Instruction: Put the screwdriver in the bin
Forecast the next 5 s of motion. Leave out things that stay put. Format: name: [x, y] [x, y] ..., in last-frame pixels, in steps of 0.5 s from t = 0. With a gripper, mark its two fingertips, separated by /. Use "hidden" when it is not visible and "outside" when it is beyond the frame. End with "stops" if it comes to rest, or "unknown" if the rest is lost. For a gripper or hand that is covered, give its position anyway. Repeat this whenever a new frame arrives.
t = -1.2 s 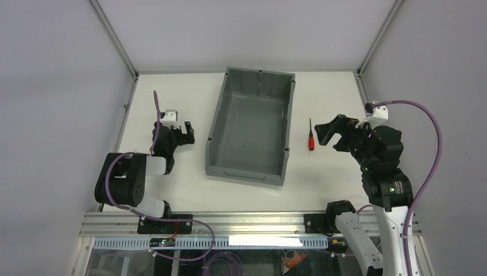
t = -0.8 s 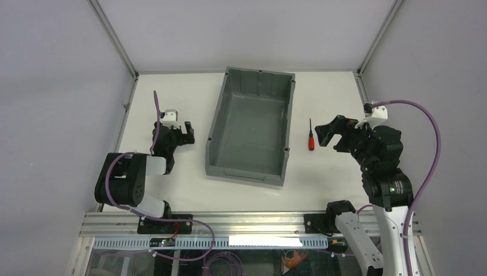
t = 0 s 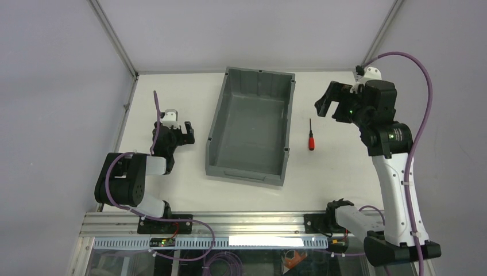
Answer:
red-handled screwdriver: [310, 136] [310, 136] [310, 136] [310, 136] [310, 136] [311, 136] [312, 136] [316, 123] [314, 105] [295, 95] [264, 101]
right gripper: [320, 115]/[336, 120] [316, 111]/[331, 115] [309, 123]/[323, 126] [304, 136]/[317, 138] [305, 141]/[318, 144] [309, 140]/[314, 142] [309, 140]/[315, 142] [312, 129]/[319, 131] [311, 113]/[317, 115] [293, 104]/[299, 106] [262, 109]/[268, 110]

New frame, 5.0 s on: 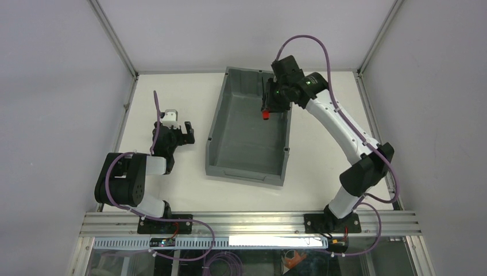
red-handled screwdriver: [264, 101] [254, 116] [252, 124] [252, 128] stops
right gripper: [263, 109]/[269, 110] [251, 123]/[257, 123] [249, 130]/[256, 130] [249, 135]/[256, 135] [242, 131]/[259, 132] [240, 110]/[259, 111] [255, 96]/[272, 99] [282, 109]/[298, 112] [311, 130]/[326, 133] [308, 146]/[323, 150] [304, 149]/[319, 153]

